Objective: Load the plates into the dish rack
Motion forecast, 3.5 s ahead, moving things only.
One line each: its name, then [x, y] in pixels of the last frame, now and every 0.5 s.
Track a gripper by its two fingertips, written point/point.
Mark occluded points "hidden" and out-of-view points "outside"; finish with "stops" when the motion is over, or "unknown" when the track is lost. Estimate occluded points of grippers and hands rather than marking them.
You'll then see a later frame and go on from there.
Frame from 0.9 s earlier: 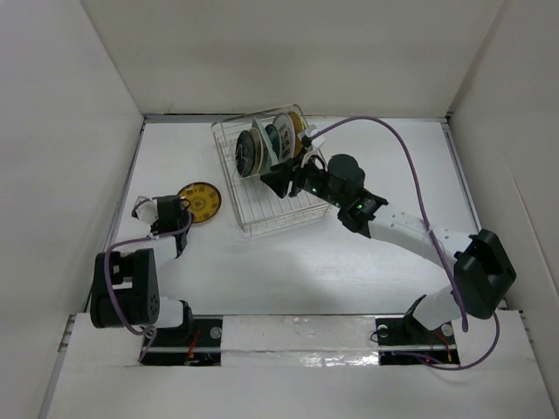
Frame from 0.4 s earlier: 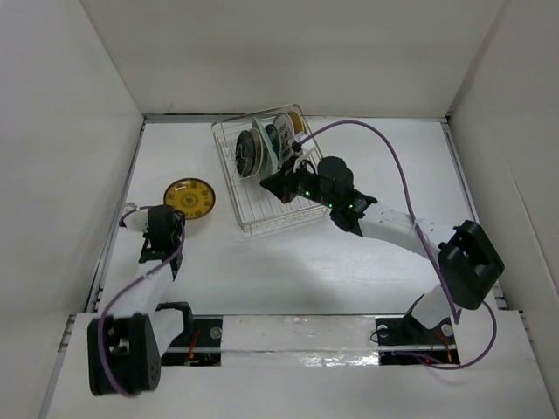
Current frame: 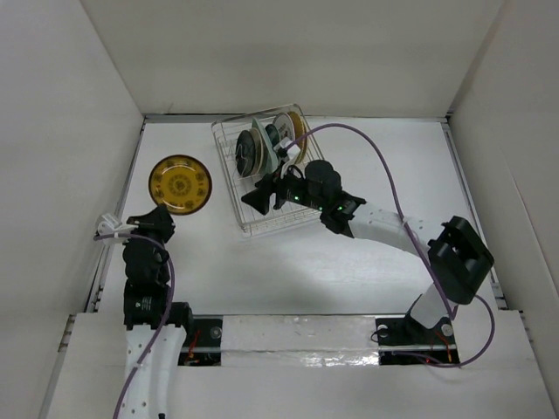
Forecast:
yellow patterned plate: [180, 184] [211, 199] [215, 189] [245, 121] [239, 136] [237, 155] stops
robot's left gripper: [160, 205]/[161, 204] [185, 210]/[186, 209] [179, 204]/[205, 200] [177, 207]/[206, 203] [175, 207]/[204, 202] [174, 207]/[203, 202] [174, 207]/[204, 203] [166, 206]/[196, 201]
robot's right gripper: [242, 197]/[254, 185] [228, 203]/[240, 189] [235, 184]/[235, 184] [262, 127]/[262, 127] [256, 144]/[256, 144] [232, 156]/[251, 152] [316, 140]/[316, 140] [411, 141]/[418, 142]

